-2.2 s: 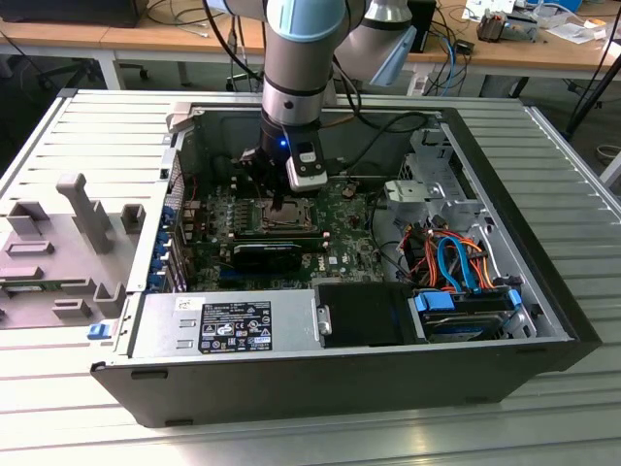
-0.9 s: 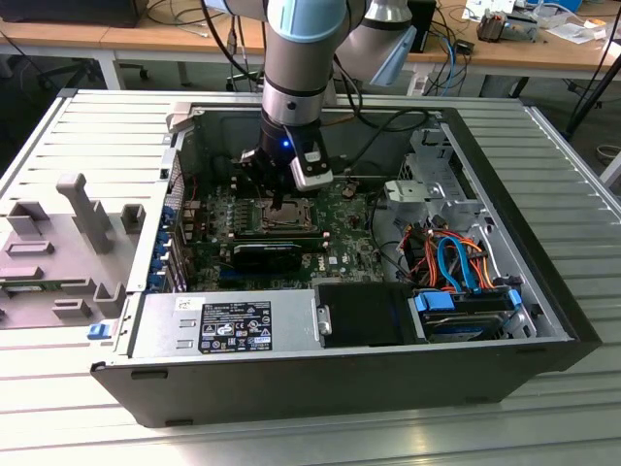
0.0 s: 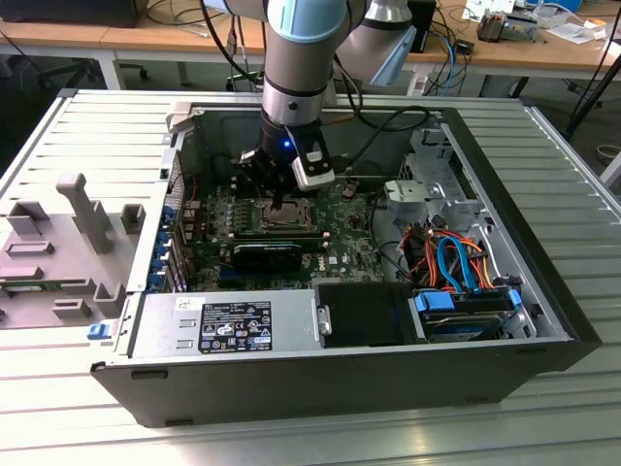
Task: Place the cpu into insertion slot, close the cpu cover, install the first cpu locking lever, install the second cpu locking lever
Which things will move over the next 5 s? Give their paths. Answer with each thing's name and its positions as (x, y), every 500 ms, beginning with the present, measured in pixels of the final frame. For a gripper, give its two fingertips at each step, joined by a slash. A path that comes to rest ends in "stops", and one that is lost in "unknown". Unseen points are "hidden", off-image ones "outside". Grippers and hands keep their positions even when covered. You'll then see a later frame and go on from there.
gripper: (278, 206)/(277, 206) (277, 206)/(277, 206) (277, 206)/(277, 206) (277, 206)/(277, 206) (277, 206)/(277, 206) (277, 205)/(276, 205) (279, 205)/(279, 205) (288, 206)/(287, 206) (289, 206)/(288, 206) (289, 213)/(289, 213) (289, 215)/(289, 215)

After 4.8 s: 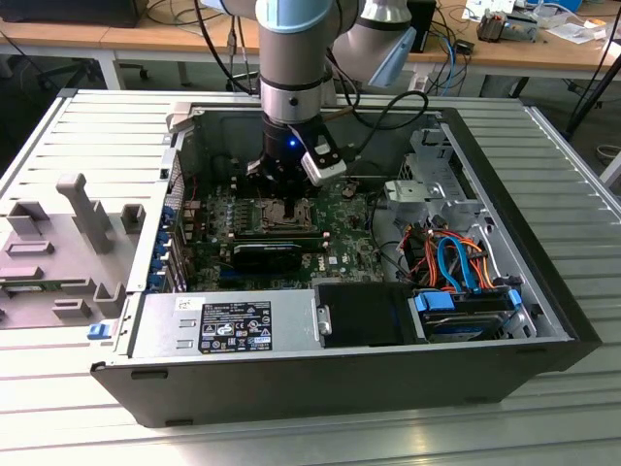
gripper: (289, 215)/(289, 215) (287, 215)/(287, 215) (279, 215)/(279, 215) (273, 215)/(272, 215) (267, 212)/(266, 212) (267, 208)/(266, 208) (265, 204)/(265, 204) (260, 203)/(260, 203) (252, 203)/(252, 203) (248, 198)/(247, 198) (245, 193)/(244, 193)

